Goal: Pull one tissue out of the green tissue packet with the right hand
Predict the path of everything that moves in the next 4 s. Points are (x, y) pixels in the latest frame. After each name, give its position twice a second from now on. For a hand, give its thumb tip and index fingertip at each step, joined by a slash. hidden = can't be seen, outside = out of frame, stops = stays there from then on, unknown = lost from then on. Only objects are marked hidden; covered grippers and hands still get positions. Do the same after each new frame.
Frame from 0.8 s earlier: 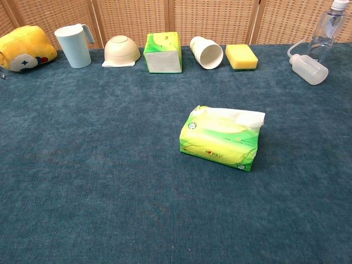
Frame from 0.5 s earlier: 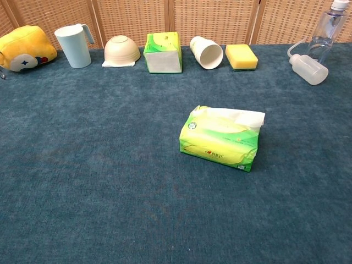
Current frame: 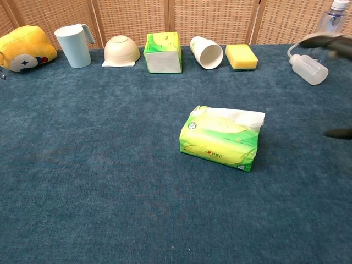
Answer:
white tissue: (229, 119) (229, 119) (229, 119) (229, 117) (227, 81) (164, 63) (127, 122) (126, 139) (136, 147)
right robot hand: (325, 134)/(300, 44) (262, 136)/(239, 78) (241, 137)/(226, 98) (231, 121)/(230, 107) (226, 61)/(230, 52) (170, 38)/(175, 29) (125, 99)/(128, 91) (130, 130)/(98, 45) (193, 99)/(156, 9)

